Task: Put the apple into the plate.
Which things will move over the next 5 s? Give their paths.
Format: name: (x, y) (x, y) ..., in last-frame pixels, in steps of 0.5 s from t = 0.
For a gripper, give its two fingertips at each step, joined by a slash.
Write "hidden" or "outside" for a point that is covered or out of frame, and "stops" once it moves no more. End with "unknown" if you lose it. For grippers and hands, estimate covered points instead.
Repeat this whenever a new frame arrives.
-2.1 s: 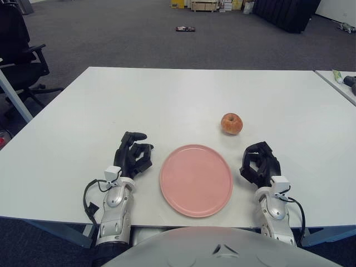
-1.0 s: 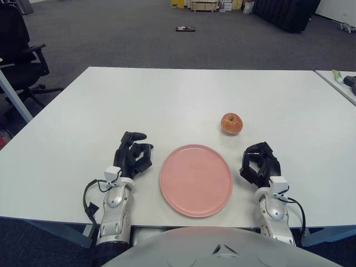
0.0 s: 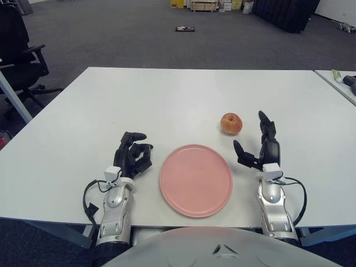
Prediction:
red-orange apple: (231, 123) (232, 123) (232, 123) (232, 121) (234, 118) (235, 117) (235, 117) (235, 117) (237, 117) (235, 117) (233, 116)
right gripper: (235, 141)/(260, 111) (226, 131)/(255, 101) (220, 124)/(248, 96) (219, 119)/(244, 98) (220, 117)/(244, 101) (223, 115)/(243, 103) (226, 113)/(241, 104) (229, 112)/(239, 106) (232, 112)/(242, 106) (236, 110)/(244, 105) (239, 107)/(245, 104)

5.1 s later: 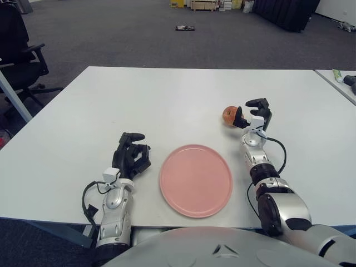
red-orange apple: (233, 116) (236, 115) (238, 115) (239, 115) (240, 114) (244, 114) stops
right gripper: (240, 107)/(246, 104) (231, 108)/(238, 99) (223, 113)/(233, 94) (220, 121)/(231, 93) (223, 124)/(232, 96) (228, 124)/(238, 98) (228, 122)/(235, 104) (227, 120)/(236, 106) (228, 120)/(236, 106) (229, 119)/(235, 107) (232, 114)/(238, 105)

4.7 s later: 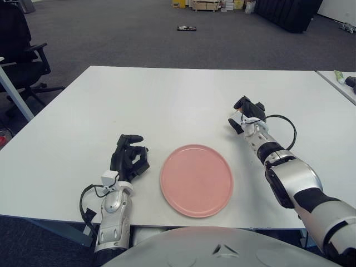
red-orange apple: (245, 114) (245, 116) (238, 119) (234, 120) (236, 118) (236, 119) (236, 120) (236, 120) (238, 117) stops
right gripper: (229, 119)/(234, 107) (235, 111)/(240, 104) (232, 111)/(235, 105) (230, 110)/(231, 106) (228, 110)/(228, 105) (226, 116)/(229, 104) (224, 123)/(229, 102) (223, 128)/(233, 99) (225, 126)/(245, 92) (228, 128)/(247, 93) (229, 131)/(244, 96)

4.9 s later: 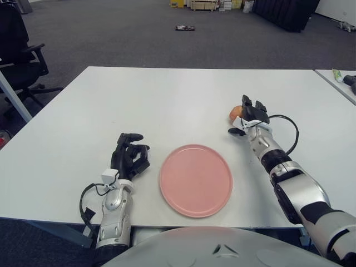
red-orange apple: (239, 115) (240, 115) (240, 115) (240, 116) (239, 118) (239, 118) (238, 119) (233, 116) (229, 106) (228, 109) (219, 129)
right gripper: (228, 131)/(244, 96) (231, 130)/(244, 96) (233, 129)/(245, 96) (234, 126)/(242, 104) (234, 127)/(239, 106) (234, 127)/(238, 107) (233, 127)/(238, 108) (226, 125)/(232, 105) (221, 116)/(228, 94) (220, 121)/(224, 96) (215, 144)/(209, 117)

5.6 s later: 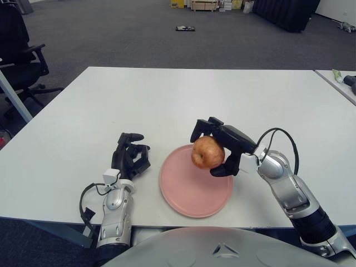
red-orange apple: (208, 152) (202, 170) (199, 178) (200, 181) (205, 184) (212, 188) (214, 189) (209, 186) (208, 185) (213, 187) (213, 191)
right gripper: (210, 172)/(191, 141) (208, 188)/(185, 162) (207, 193)/(182, 171) (210, 196)/(183, 174) (216, 197)/(182, 167) (222, 197)/(179, 154) (230, 186)/(188, 134) (235, 146)/(226, 101) (244, 122)/(253, 91) (260, 122)/(263, 116) (253, 133)/(254, 130)

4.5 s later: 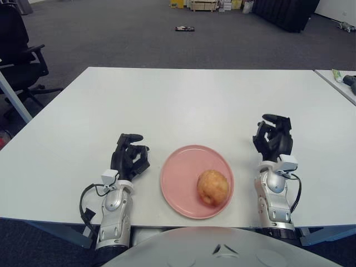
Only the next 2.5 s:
right gripper: (260, 122)/(263, 116) (253, 133)/(254, 130) (250, 139)/(249, 136) (253, 140)/(250, 139) stops

